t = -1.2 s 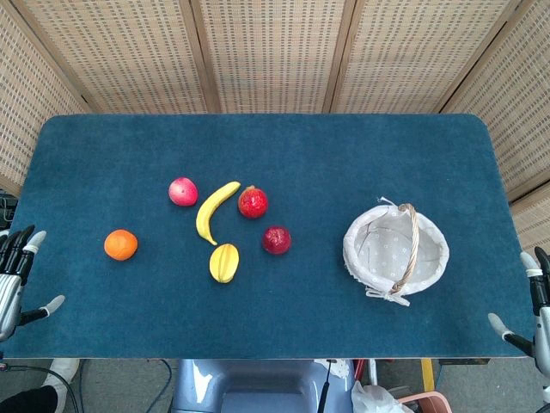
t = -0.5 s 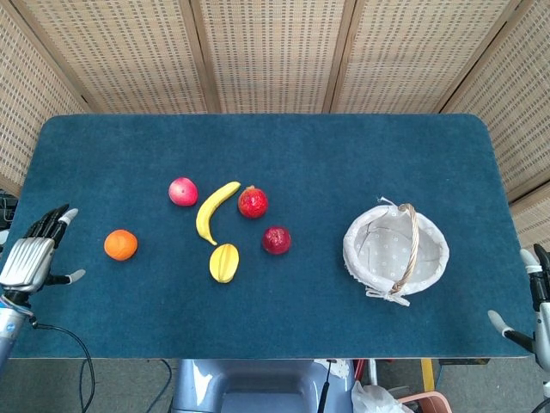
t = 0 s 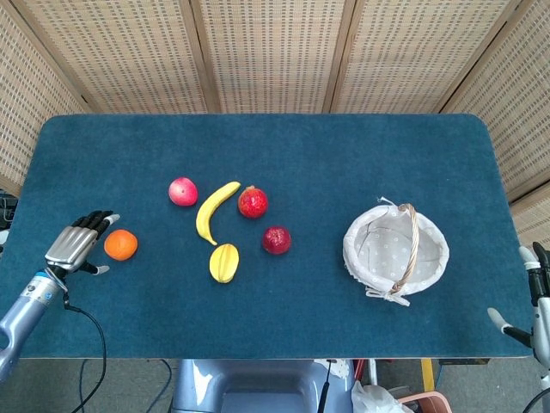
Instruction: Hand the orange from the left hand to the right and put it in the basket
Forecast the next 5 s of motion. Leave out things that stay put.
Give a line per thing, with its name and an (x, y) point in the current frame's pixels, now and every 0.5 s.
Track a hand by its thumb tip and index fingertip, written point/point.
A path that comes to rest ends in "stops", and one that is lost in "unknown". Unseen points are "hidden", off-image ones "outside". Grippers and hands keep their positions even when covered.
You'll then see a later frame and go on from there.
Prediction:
orange: (121, 244) (123, 243) (172, 250) (247, 282) (279, 290) (293, 290) (290, 291) (276, 294) (273, 295) (273, 295) hidden
left robot hand: (107, 268)/(119, 216) (124, 260)/(132, 225) (168, 268)/(184, 234) (235, 295)/(265, 274) (250, 295)/(295, 276) (178, 258)/(201, 211) (83, 256)/(65, 194) (58, 255)/(28, 189) stops
right robot hand: (490, 310)/(521, 248) (495, 309)/(530, 248) (497, 307)/(533, 246) (503, 305)/(540, 245) (509, 305)/(548, 246) (503, 308)/(542, 248) (464, 310)/(478, 249) (373, 306)/(342, 259) (304, 319)/(256, 282) (280, 314)/(246, 292) (301, 274)/(276, 255)

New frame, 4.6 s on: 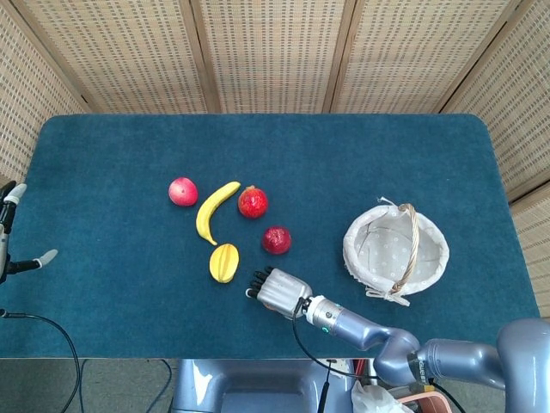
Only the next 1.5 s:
left robot hand: (56, 251)/(25, 185) (59, 253)/(30, 187) (62, 255)/(35, 189) (68, 257)/(43, 192)
right robot hand: (277, 311)/(247, 293) (307, 265)/(283, 245) (338, 229)/(321, 209) (365, 238)/(359, 219)

